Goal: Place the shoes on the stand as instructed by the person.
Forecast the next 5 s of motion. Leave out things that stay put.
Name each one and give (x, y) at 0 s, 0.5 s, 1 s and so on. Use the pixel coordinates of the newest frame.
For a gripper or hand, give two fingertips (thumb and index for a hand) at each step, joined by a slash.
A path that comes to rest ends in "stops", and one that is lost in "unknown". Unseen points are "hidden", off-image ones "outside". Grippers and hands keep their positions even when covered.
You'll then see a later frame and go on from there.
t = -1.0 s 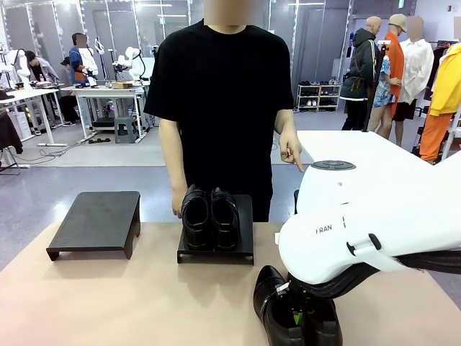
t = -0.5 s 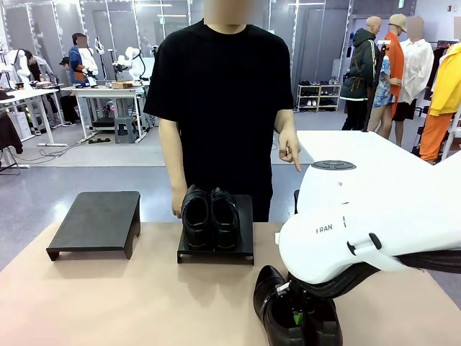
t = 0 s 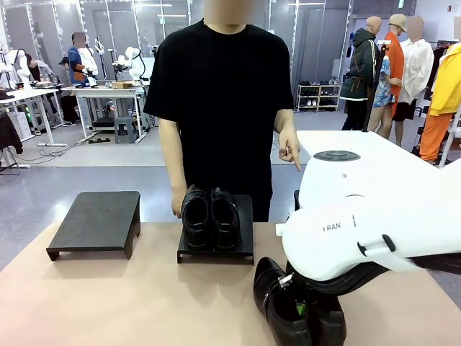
black leather shoe: (283, 308) (297, 289) (325, 226) (328, 196) (323, 197) (319, 204) (318, 208) (322, 205) (323, 204) (321, 205) (319, 206)
black leather shoe: (320, 306) (335, 285) (362, 225) (362, 194) (356, 195) (350, 200) (348, 204) (350, 202) (350, 202) (347, 205) (346, 207)
human hand on the right: (282, 156)/(300, 172) (284, 154)/(301, 170) (286, 152)/(303, 169) (286, 153)/(303, 169) (285, 152)/(303, 168) (285, 150)/(303, 166) (284, 149)/(303, 165) (283, 148)/(303, 163) (281, 149)/(300, 163) (279, 155)/(293, 168) (281, 201)/(290, 203)
robot's right gripper: (305, 312)/(302, 313) (321, 292)/(318, 292) (349, 229)/(346, 229) (351, 195)/(349, 195) (341, 198)/(338, 198) (338, 204)/(335, 204) (337, 208)/(335, 208) (340, 207)/(337, 207) (340, 205)/(337, 205) (337, 211)/(335, 211) (339, 210)/(330, 210)

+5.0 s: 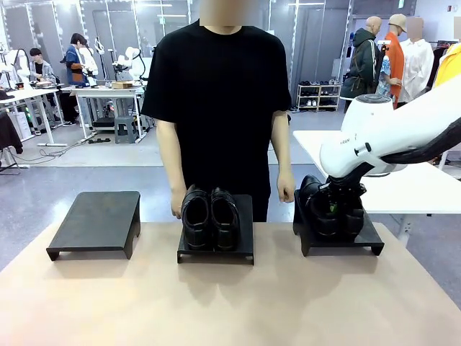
human hand on the right: (281, 201)/(290, 203) (276, 204)/(279, 205) (273, 211)/(277, 213) (273, 210)/(277, 213) (272, 211)/(276, 213) (271, 212)/(275, 214) (269, 213)/(274, 215) (267, 212)/(272, 215) stops
robot's right gripper: (339, 210)/(330, 210) (348, 205)/(323, 205) (353, 206)/(323, 205) (353, 206)/(323, 205) (353, 206)/(323, 205) (353, 206)/(323, 205) (360, 193)/(330, 188) (412, 207)/(386, 191) outside outside outside

